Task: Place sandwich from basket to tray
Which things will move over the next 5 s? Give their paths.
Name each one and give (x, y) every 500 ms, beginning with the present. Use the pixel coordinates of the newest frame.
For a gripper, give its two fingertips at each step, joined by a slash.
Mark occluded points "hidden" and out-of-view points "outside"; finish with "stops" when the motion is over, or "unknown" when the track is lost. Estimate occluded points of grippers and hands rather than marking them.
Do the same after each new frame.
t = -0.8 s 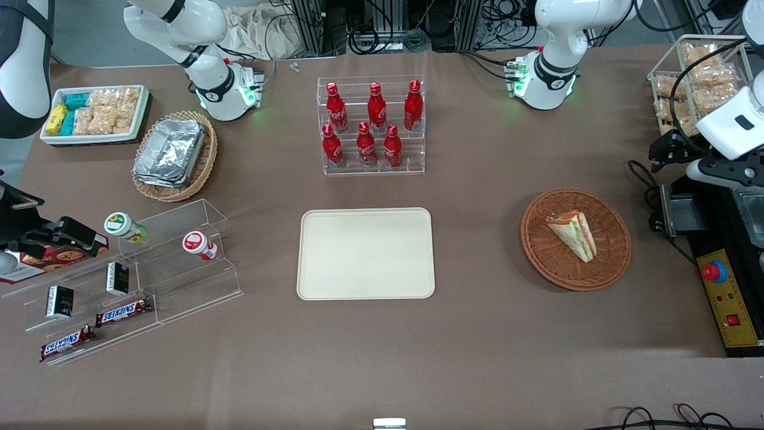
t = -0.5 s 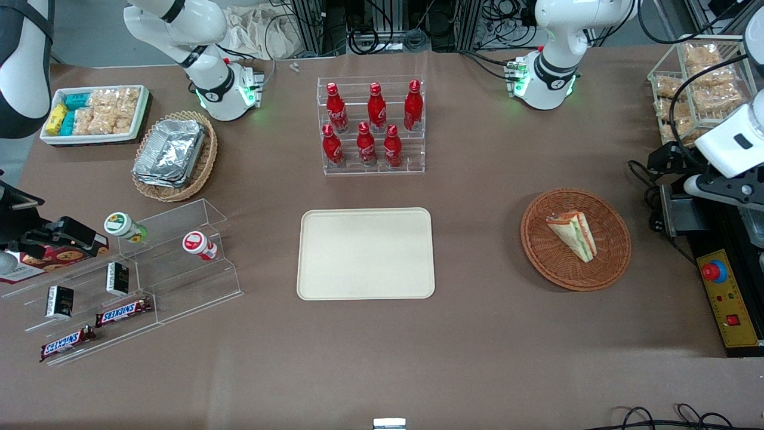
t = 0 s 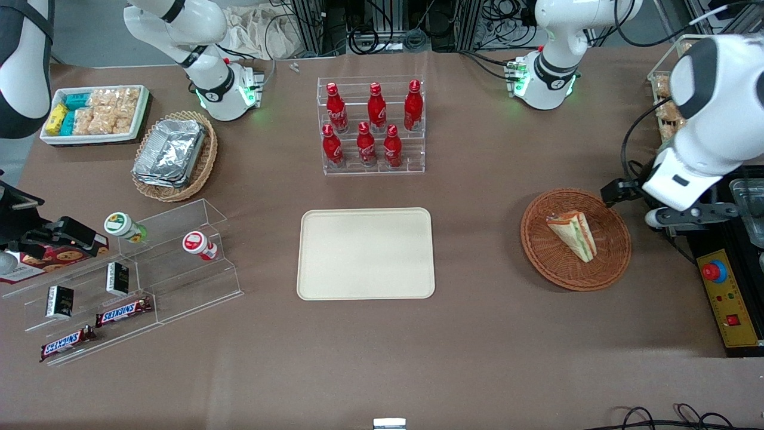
wrapped triangular sandwich: (574, 234) (574, 234) (574, 234) (574, 234) (580, 236) (605, 217) (546, 204) (459, 229) (424, 247) (417, 253) (417, 253)
gripper: (606, 206)/(649, 201) (581, 218)/(613, 204) (567, 235)/(594, 220) (563, 237)/(586, 222) (575, 238)/(583, 232) (613, 218)/(619, 214) (544, 194)/(552, 192) (451, 213)/(458, 214) (413, 239)/(419, 239) (407, 248)/(421, 248) (411, 255)/(447, 253)

